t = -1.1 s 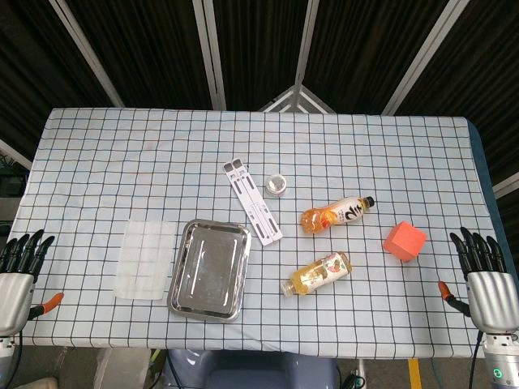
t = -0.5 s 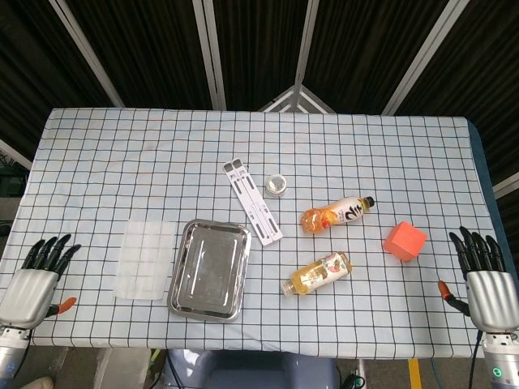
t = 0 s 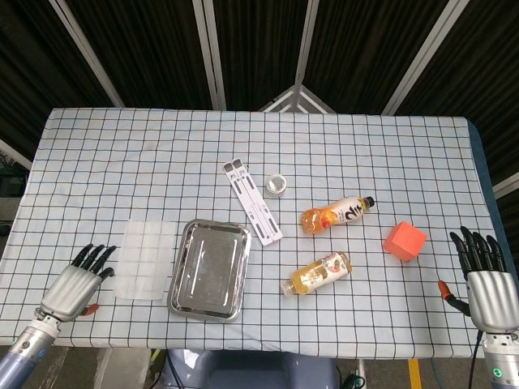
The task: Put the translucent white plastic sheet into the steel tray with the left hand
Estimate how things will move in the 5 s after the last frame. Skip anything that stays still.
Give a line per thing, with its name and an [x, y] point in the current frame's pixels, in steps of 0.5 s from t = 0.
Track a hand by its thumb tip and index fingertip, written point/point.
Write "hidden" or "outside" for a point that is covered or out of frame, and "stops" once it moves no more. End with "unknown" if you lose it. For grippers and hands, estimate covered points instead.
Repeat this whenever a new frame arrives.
translucent white plastic sheet: [145, 259] [145, 259] [148, 257] [150, 252] [160, 246] [185, 234] [209, 258] [210, 269] stops
left robot hand: [98, 306]/[113, 274] [109, 300]/[120, 280] [120, 297]/[128, 284] [124, 288]/[128, 282] [137, 265]/[139, 262] [166, 228]/[169, 224] [190, 266]/[193, 262] [188, 288]/[195, 280] [174, 298]/[193, 275] [165, 302]/[195, 270] [173, 300]/[200, 276]

